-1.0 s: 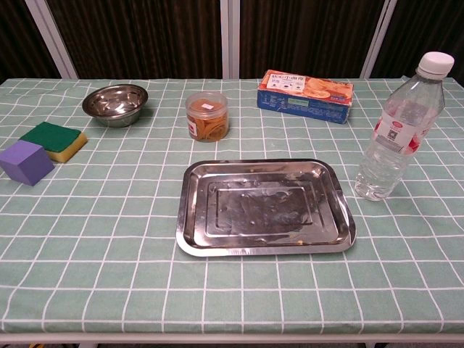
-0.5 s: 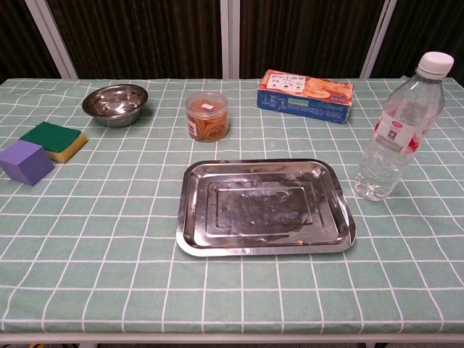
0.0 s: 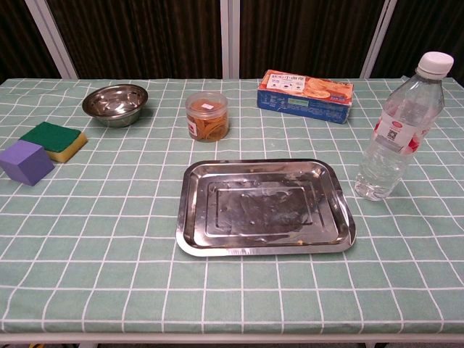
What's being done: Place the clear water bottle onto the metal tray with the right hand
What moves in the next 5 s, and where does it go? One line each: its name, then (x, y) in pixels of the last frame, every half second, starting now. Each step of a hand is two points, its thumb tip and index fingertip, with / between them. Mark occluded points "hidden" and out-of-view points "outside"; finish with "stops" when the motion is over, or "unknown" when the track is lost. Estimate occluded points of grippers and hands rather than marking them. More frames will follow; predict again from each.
clear water bottle: (400, 132) (400, 132) (399, 133) (393, 81) (338, 32) (337, 42) (383, 30) (388, 41) (373, 72) (309, 87) (280, 144)
five-fingered robot hand: outside (420, 143)/(417, 90) (370, 146)/(378, 110) (355, 86)/(368, 57) (304, 33)/(316, 7) (303, 44)/(315, 18) (348, 33)/(361, 7) (355, 45)/(369, 17) (337, 76)/(350, 49) (274, 92)/(284, 65) (249, 156)/(255, 125)

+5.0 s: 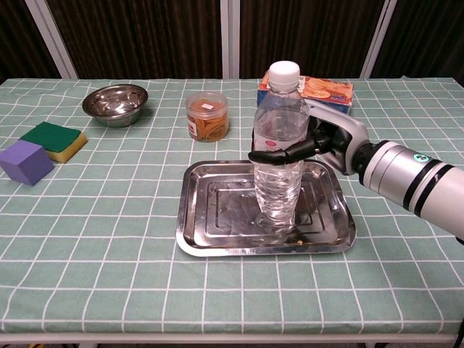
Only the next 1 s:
clear water bottle: (280, 144) (291, 149) (291, 149)
five-fingered robot hand: (249, 156)/(255, 125) (281, 189)/(258, 112) (410, 166)/(370, 80)

